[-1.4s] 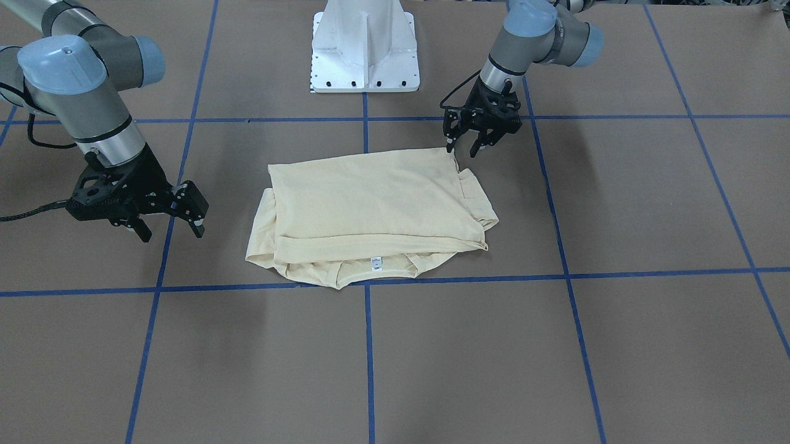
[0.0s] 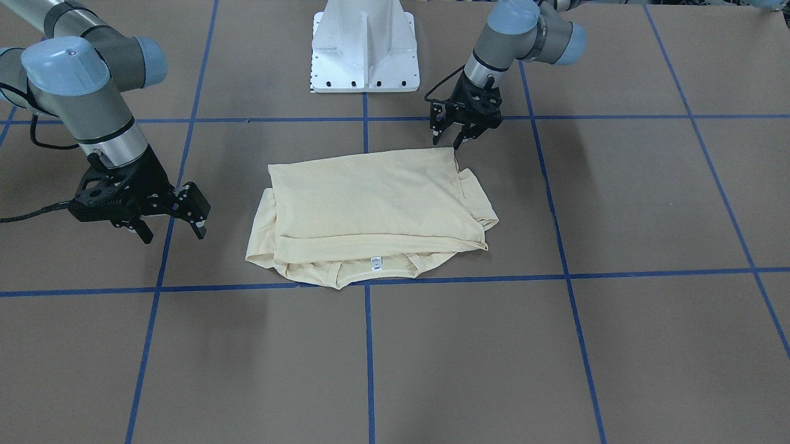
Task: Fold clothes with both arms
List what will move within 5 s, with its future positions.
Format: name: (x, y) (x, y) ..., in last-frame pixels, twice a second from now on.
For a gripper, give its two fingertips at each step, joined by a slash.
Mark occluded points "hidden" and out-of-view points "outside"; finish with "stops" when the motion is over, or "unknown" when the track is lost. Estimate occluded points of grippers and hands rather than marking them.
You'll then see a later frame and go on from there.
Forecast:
cream T-shirt: (370, 216) (370, 216) (370, 216) (370, 216) (370, 216) (378, 219) (398, 233) (438, 271) (448, 284) (457, 296) (459, 300)
robot's left gripper: (454, 148)/(435, 143) (453, 148)/(437, 144) (452, 149)/(438, 145) (453, 150)/(440, 147) (450, 151)/(445, 150) (458, 161)/(458, 161) (505, 211)/(505, 211) (541, 335)/(541, 335) (564, 381)/(546, 377) (588, 351)/(537, 336) (586, 342)/(536, 326)
robot's right gripper: (202, 236)/(153, 241) (202, 237)/(154, 241) (202, 237)/(154, 241) (203, 237)/(154, 241) (203, 237)/(154, 241) (203, 237)/(155, 241) (205, 236)/(156, 241) (210, 235)/(162, 240) (220, 237)/(172, 241) (305, 246)/(260, 242) (384, 249)/(343, 235)

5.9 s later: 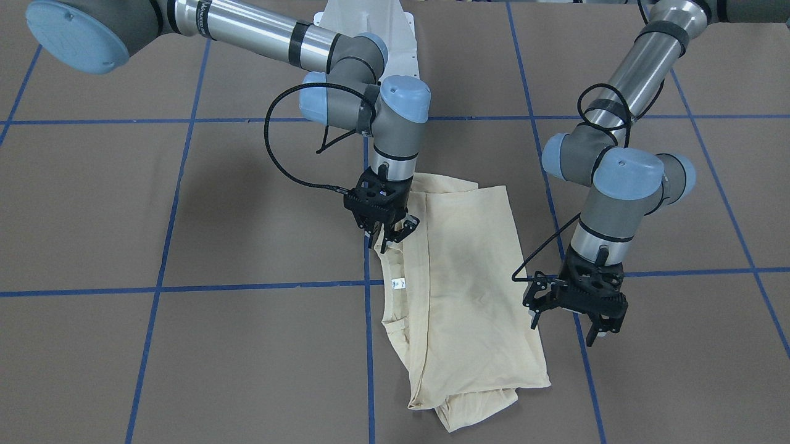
cream T-shirt: (459, 300) (459, 300) (459, 300) (459, 300) (410, 266) (387, 245) (381, 241) stops
robot's right gripper: (382, 251)/(371, 247) (383, 249)/(372, 244) (383, 246)/(374, 242) (376, 242)/(375, 242) (332, 208)/(331, 208) (315, 178)/(315, 178) (305, 180)/(305, 180) (325, 183)/(304, 178) (359, 186)/(319, 177) (368, 165)/(328, 158) (365, 165)/(327, 160)

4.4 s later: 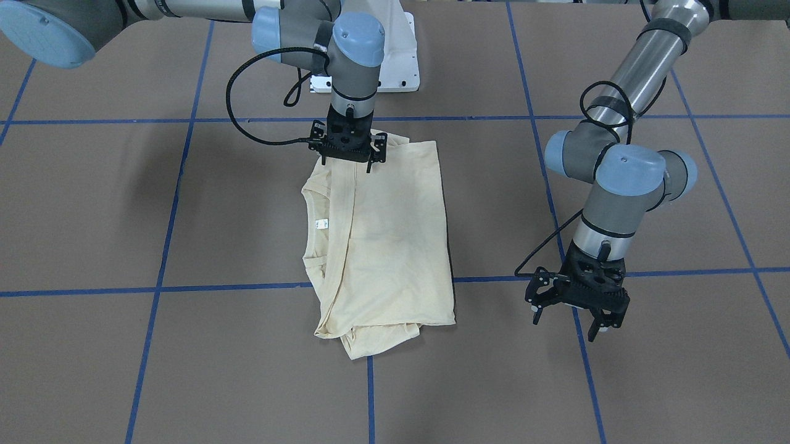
robot's right gripper: (366, 171)/(325, 163) (367, 163)/(328, 157) (361, 162)/(323, 157) (355, 162)/(317, 157) (354, 162)/(317, 157) (322, 163)/(317, 162) (278, 147)/(266, 146) (305, 144)/(269, 143) (345, 182)/(307, 184) (345, 195)/(321, 197) (340, 192)/(322, 194)

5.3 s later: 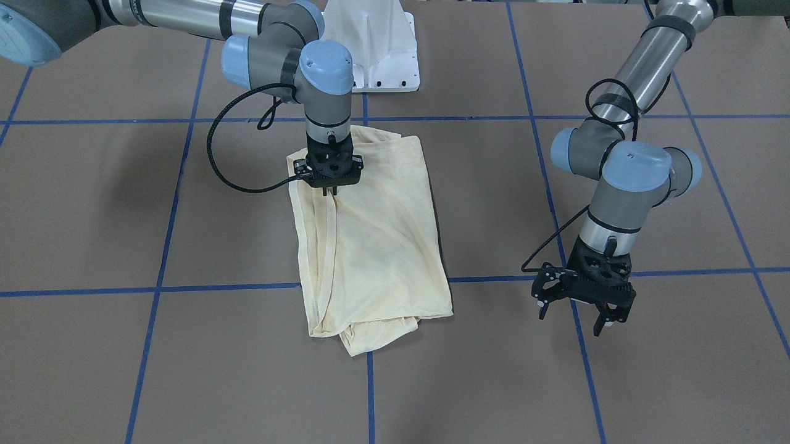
robot's left gripper: (593, 332)/(543, 316) (592, 331)/(542, 316) (589, 330)/(539, 315) (571, 316)/(524, 299) (518, 234)/(474, 218) (455, 164)/(415, 153) (433, 144)/(398, 137) (426, 146)/(400, 140) (427, 147)/(401, 142) stops
robot's right gripper: (334, 192)/(323, 193) (308, 186)/(308, 186) (295, 179)/(282, 180) (297, 182)/(252, 185) (262, 159)/(214, 163) (238, 154)/(191, 161) stops

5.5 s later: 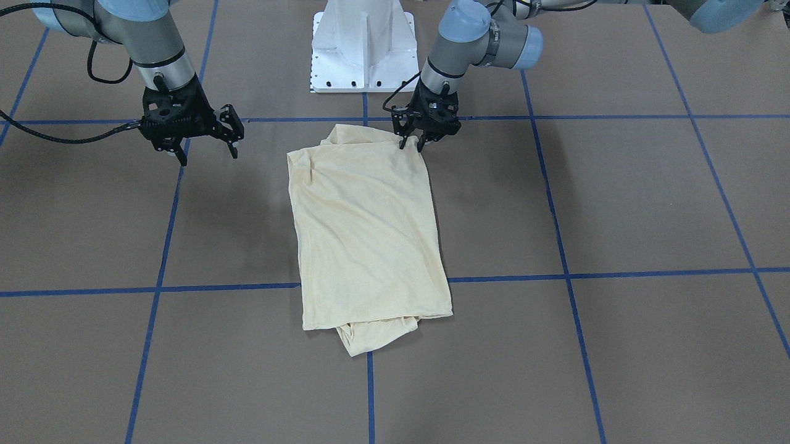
cream T-shirt: (367, 236) (367, 236) (367, 236) (367, 236) (367, 236) (367, 236) (367, 236) (367, 236) (366, 235) (364, 221) (362, 205)
robot's left gripper: (418, 150)/(401, 147) (408, 146)/(407, 146) (408, 145)/(407, 145) (408, 146)/(407, 146) (407, 145)/(407, 145) (407, 146)/(407, 145) (407, 145)/(406, 145) (407, 145)/(406, 145) (407, 145)/(406, 145) (405, 141)/(404, 141) (393, 92)/(392, 92)
robot's right gripper: (234, 157)/(188, 164) (238, 156)/(192, 163) (287, 157)/(244, 156) (327, 144)/(290, 136) (338, 157)/(308, 149) (338, 156)/(310, 147) (338, 155)/(315, 147) (337, 158)/(321, 153) (332, 157)/(330, 156) (330, 149)/(328, 148) (327, 95)/(325, 94)

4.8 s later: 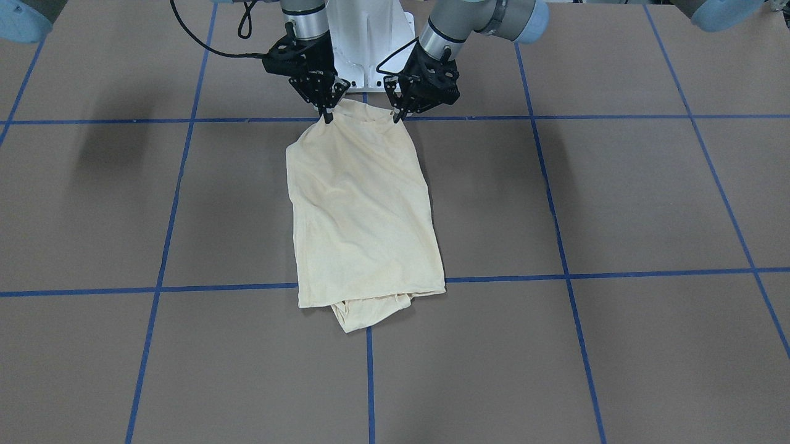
cream T-shirt: (363, 213) (361, 193) (359, 186) (359, 204) (362, 217) (367, 224) (373, 232) stops
robot's left gripper: (398, 121)/(397, 121) (394, 75)/(393, 75) (398, 111)/(397, 111) (412, 149)/(411, 148) (420, 192)/(419, 191) (435, 229)/(434, 228) (456, 249)/(438, 246) (510, 262)/(462, 245) (516, 263)/(469, 246) stops
robot's right gripper: (328, 122)/(326, 121) (323, 84)/(321, 84) (321, 135)/(319, 134) (323, 169)/(321, 168) (335, 201)/(333, 200) (341, 229)/(339, 228) (355, 236)/(326, 228) (381, 211)/(340, 202) (389, 207)/(357, 200) (372, 227)/(352, 223) (344, 270)/(329, 266)

